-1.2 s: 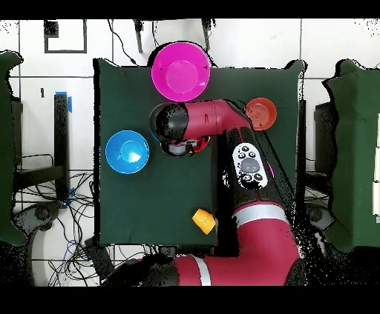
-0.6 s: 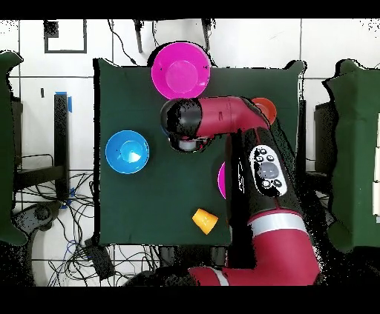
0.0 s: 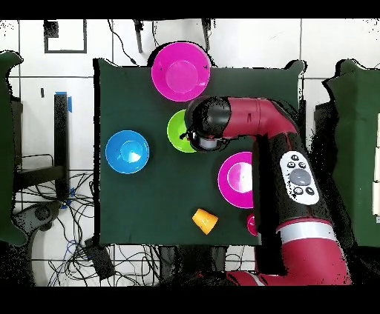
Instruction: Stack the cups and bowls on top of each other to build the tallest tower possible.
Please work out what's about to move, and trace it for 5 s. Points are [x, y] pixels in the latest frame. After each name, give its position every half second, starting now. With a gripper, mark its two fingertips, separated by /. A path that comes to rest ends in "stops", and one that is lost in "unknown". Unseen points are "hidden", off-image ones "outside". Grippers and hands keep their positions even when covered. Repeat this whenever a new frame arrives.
red plastic cup: hidden hidden hidden hidden hidden hidden hidden [201, 148] [195, 152] [192, 152] [186, 150]
gripper: [201, 138]/[214, 139] [201, 136]/[213, 138] [198, 135]/[210, 137] [197, 135]/[209, 136] [198, 137]/[210, 138] [198, 140]/[210, 140] [188, 141]/[200, 141] [173, 143]/[185, 142] [168, 144]/[180, 142] [169, 143]/[180, 142] [170, 137]/[181, 136]

